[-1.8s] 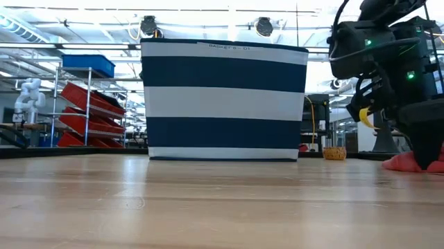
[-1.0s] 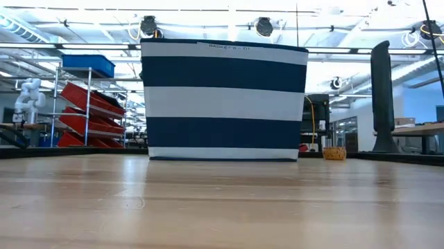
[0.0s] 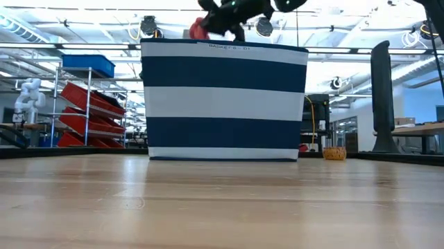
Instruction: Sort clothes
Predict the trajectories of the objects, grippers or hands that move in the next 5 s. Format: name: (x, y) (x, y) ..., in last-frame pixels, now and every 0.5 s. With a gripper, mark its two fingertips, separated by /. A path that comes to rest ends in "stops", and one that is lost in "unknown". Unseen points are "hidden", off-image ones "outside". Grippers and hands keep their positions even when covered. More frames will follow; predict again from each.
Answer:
robot's left gripper: outside outside outside outside outside outside outside (108, 13)/(102, 4) (118, 45)/(113, 35) (123, 72)/(119, 63) (122, 79)/(117, 69)
robot's right gripper: (199, 25)/(200, 26) (194, 43)/(198, 47) (198, 59)/(208, 64) (203, 35)/(213, 42) (212, 2)/(220, 10) outside outside outside/(312, 12) (324, 44)/(319, 57) (330, 66)/(322, 80) (334, 68)/(328, 81)

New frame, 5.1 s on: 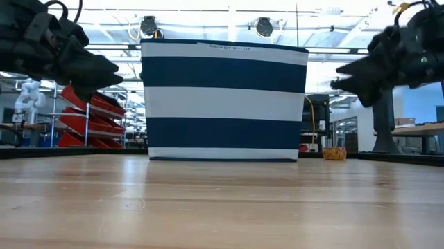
robot's left gripper: (122, 79)/(117, 69) (123, 91)/(120, 86) stops
robot's right gripper: (335, 72)/(329, 84) (333, 92)/(332, 98) stops

